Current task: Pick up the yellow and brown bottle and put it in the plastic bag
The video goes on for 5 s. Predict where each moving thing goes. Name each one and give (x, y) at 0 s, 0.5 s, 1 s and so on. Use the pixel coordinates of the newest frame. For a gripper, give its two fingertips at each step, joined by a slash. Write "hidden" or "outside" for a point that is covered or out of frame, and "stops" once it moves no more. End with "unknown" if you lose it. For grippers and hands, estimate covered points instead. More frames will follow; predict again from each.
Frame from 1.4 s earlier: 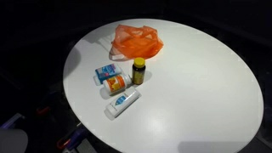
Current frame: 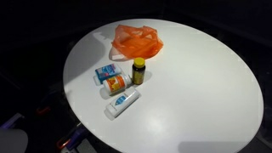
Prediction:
brown bottle with yellow cap and label: (139, 71) (139, 71) (139, 71) (139, 71) (139, 71) (139, 71) (139, 71) (140, 69) (139, 51) (136, 29) (135, 29)
black robot gripper: outside outside outside outside outside (128, 54)/(142, 67) (130, 58)/(142, 70) (134, 59)/(143, 66) (132, 41)/(141, 45) (128, 19)/(138, 22) (128, 20)/(137, 23)

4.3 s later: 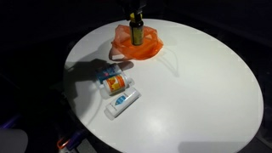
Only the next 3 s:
brown bottle with yellow cap and label: (136, 30) (135, 27) (136, 33) (136, 39) (136, 42) stops
black robot gripper: (128, 20)/(139, 22) (128, 18)/(137, 21) (129, 26)/(138, 28) (129, 33)/(138, 35) (128, 30)/(141, 33) outside outside

